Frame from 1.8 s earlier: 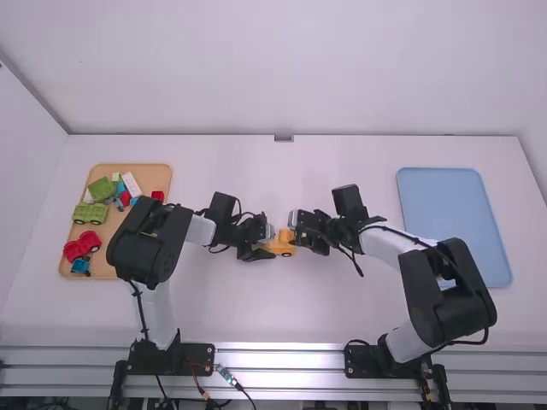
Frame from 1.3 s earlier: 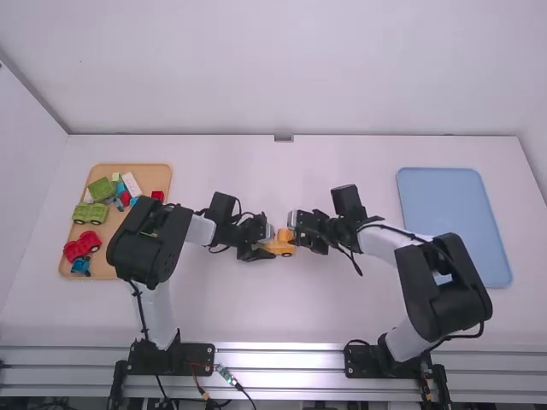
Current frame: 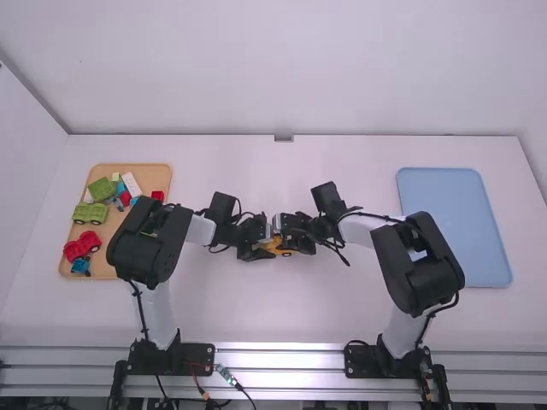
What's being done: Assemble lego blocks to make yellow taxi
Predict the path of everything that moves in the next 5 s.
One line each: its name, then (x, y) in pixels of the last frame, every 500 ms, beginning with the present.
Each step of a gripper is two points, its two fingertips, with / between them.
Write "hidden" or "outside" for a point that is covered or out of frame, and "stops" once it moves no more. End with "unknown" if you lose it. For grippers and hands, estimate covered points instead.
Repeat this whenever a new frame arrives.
robot's left gripper: (275, 236)/(275, 254) (274, 236)/(275, 255) (275, 237)/(275, 255) (277, 239)/(277, 257) (277, 238)/(277, 256) (274, 234)/(275, 252) (277, 236)/(277, 254) (274, 228)/(277, 258) (257, 214)/(262, 248) (233, 200)/(242, 237) (230, 209)/(244, 243)
robot's right gripper: (277, 246)/(277, 236) (280, 243)/(280, 233) (279, 245)/(278, 235) (279, 246)/(279, 237) (279, 246)/(279, 236) (276, 241)/(276, 231) (287, 253)/(288, 223) (294, 248)/(298, 215) (286, 252)/(290, 220) (289, 256)/(295, 225) (283, 251)/(283, 219)

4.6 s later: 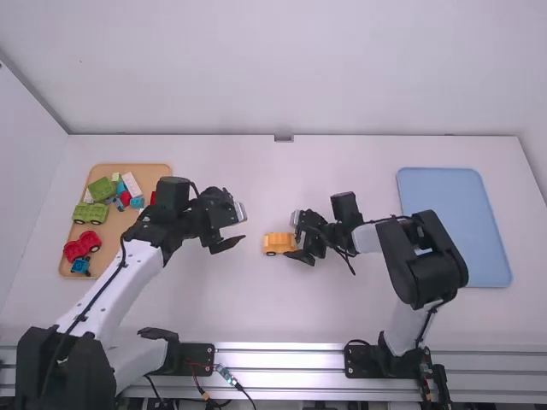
yellow lego car base with wheels: (279, 247) (279, 247) (279, 245) (286, 231) (318, 205) (388, 195) (407, 207) (425, 219) (432, 224) stops
yellow lego roof block: (279, 238) (279, 238) (279, 237) (286, 223) (320, 197) (393, 190) (411, 202) (430, 215) (438, 221) stops
robot's left gripper: (233, 199)/(244, 235) (230, 208)/(244, 242) (230, 207)/(244, 241) (230, 208)/(244, 241) (230, 208)/(244, 241) (232, 202)/(247, 236) (233, 196)/(250, 230) (235, 197)/(251, 231) (229, 192)/(250, 222) (204, 192)/(236, 206) (187, 199)/(220, 205)
robot's right gripper: (287, 254)/(292, 224) (280, 251)/(281, 219) (279, 254)/(283, 230) (279, 246)/(281, 229) (311, 207)/(320, 190) (399, 201)/(420, 200) (440, 226)/(461, 231) (421, 224)/(447, 226) (418, 222)/(454, 226) (377, 210)/(415, 208) (348, 216)/(384, 209)

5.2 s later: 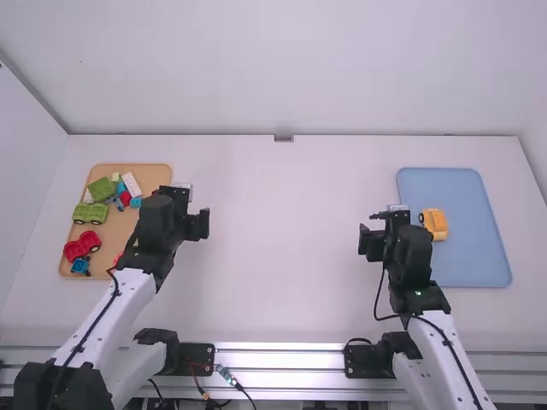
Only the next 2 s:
robot's left gripper: (176, 207)/(208, 210) (176, 236)/(196, 238) (183, 254)/(191, 255) (181, 241)/(181, 241) (177, 235)/(177, 235)
robot's right gripper: (361, 225)/(394, 222) (372, 251)/(393, 251) (384, 241)/(393, 241) (393, 235)/(394, 235) (393, 235)/(393, 235)

